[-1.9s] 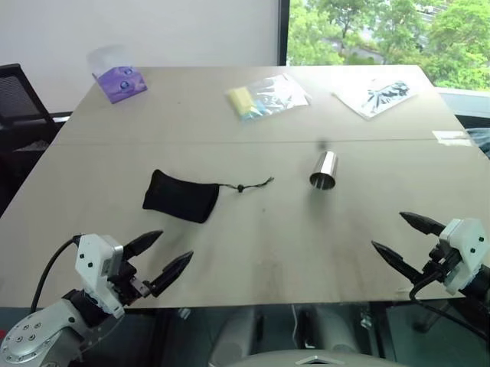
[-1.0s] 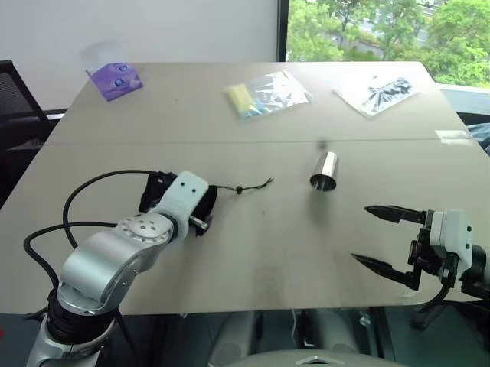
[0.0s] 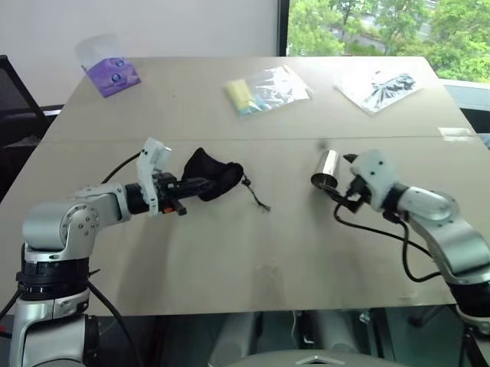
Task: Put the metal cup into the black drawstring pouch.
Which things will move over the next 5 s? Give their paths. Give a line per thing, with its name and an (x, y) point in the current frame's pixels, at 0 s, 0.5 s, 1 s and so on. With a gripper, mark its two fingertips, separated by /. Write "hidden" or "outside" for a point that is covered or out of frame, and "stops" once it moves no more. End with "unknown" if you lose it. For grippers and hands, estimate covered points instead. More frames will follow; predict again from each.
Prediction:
black drawstring pouch: (212, 174) (222, 164) (231, 163) (233, 155) (235, 147) (231, 140) (226, 133) (229, 135) (229, 151) (223, 156) (228, 146)
metal cup: (325, 170) (325, 169) (274, 169) (265, 164) (255, 159) hidden hidden hidden hidden (244, 163) (249, 154)
left gripper: (213, 182)/(214, 185) (221, 171)/(222, 174) (235, 165)/(236, 168) (247, 163)/(247, 166) (258, 160)/(259, 163) (260, 159)/(261, 162) (257, 156)/(258, 159) (260, 154)/(261, 157) (256, 149)/(258, 152) (241, 143)/(242, 146) (243, 129)/(245, 132)
right gripper: (318, 184)/(342, 156) (322, 180)/(332, 170) (282, 163)/(286, 158) (269, 160)/(273, 156) (256, 158)/(259, 154) (245, 154)/(248, 150) (241, 146)/(244, 142) (240, 145)/(243, 141) (234, 161)/(239, 153) (249, 170)/(264, 151) (264, 166)/(283, 145)

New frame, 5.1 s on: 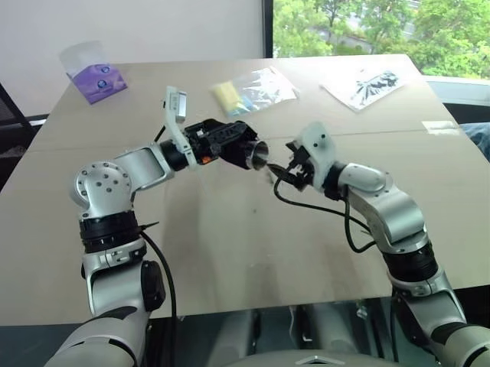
black drawstring pouch: (230, 144) (234, 145) (235, 144) (227, 145) (228, 143) (234, 158) (238, 129) (233, 140) (228, 150) (278, 177) (278, 177)
metal cup: (250, 152) (255, 154) (255, 156) (239, 158) hidden hidden (239, 137) (235, 146) (230, 156) hidden hidden
left gripper: (245, 125)/(247, 128) (250, 128)/(252, 131) (254, 130)/(255, 133) (256, 138)/(258, 141) (259, 151)/(260, 154) (241, 137)/(243, 140) (229, 102)/(230, 106) (229, 114)/(230, 117) (228, 125)/(230, 128) (279, 131)/(300, 149) (311, 127)/(317, 140)
right gripper: (266, 164)/(286, 144) (260, 155)/(267, 144) (258, 151)/(263, 145) (240, 149)/(243, 144) (240, 144)/(243, 139) (245, 175)/(257, 151) (263, 171)/(287, 149) (273, 157)/(286, 145) (282, 144)/(285, 141) (305, 109)/(309, 100) (312, 109)/(315, 102)

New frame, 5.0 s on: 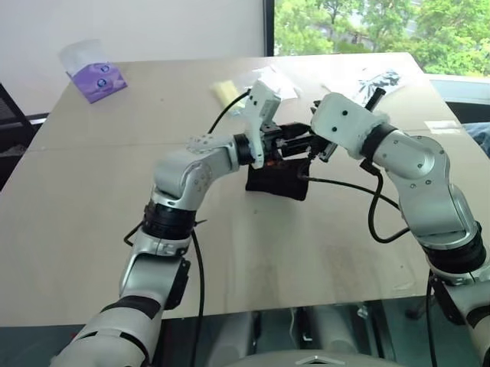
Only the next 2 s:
black drawstring pouch: (278, 177) (277, 177) (272, 173) (258, 170) (269, 166)
left gripper: (311, 127)/(317, 140) (321, 135)/(322, 138) (299, 164)/(299, 168) (280, 174)/(286, 183) (206, 202)/(224, 213)
right gripper: (312, 109)/(315, 102) (324, 104)/(327, 97) (387, 119)/(390, 115) (376, 187)/(393, 174) (380, 222)/(409, 198)

